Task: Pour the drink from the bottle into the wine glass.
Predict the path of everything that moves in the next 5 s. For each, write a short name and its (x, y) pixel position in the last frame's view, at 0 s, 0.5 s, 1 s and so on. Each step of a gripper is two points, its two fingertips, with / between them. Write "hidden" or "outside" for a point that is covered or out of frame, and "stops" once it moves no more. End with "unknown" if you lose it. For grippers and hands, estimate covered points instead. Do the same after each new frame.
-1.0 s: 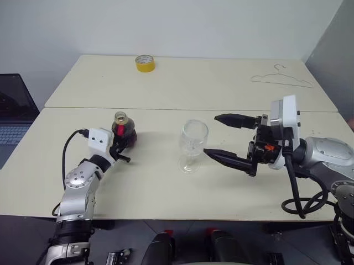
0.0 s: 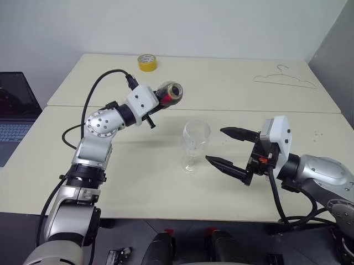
plastic bottle of dark drink: (168, 95) (180, 100) (184, 101) (185, 100) (184, 99) (184, 97) (184, 95) (185, 96) (184, 97) (176, 98) (152, 103)
left gripper: (161, 88)/(173, 102) (177, 90)/(179, 106) (185, 91)/(180, 107) (188, 91)/(181, 106) (188, 90)/(180, 106) (188, 88)/(179, 103) (189, 86)/(180, 102) (189, 86)/(180, 102) (187, 88)/(180, 104) (174, 90)/(175, 106) (143, 101)/(160, 110)
right gripper: (220, 130)/(205, 157) (215, 126)/(199, 152) (213, 126)/(197, 151) (213, 127)/(197, 152) (213, 128)/(197, 152) (213, 128)/(197, 153) (213, 128)/(197, 153) (213, 128)/(197, 153) (213, 129)/(197, 153) (213, 127)/(197, 152) (214, 120)/(199, 148)

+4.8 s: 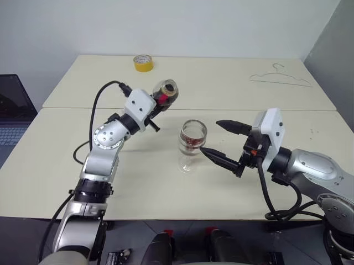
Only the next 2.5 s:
plastic bottle of dark drink: (164, 96) (133, 113) (119, 126) (120, 125) (121, 123) (125, 123)
left gripper: (157, 92)/(170, 103) (124, 114)/(143, 120) (109, 126)/(128, 129) (109, 125)/(130, 127) (106, 127)/(133, 129) (95, 135)/(125, 135)
right gripper: (216, 122)/(199, 147) (212, 117)/(199, 149) (206, 106)/(193, 134) (199, 106)/(188, 136) (196, 107)/(186, 136) (228, 104)/(213, 125)

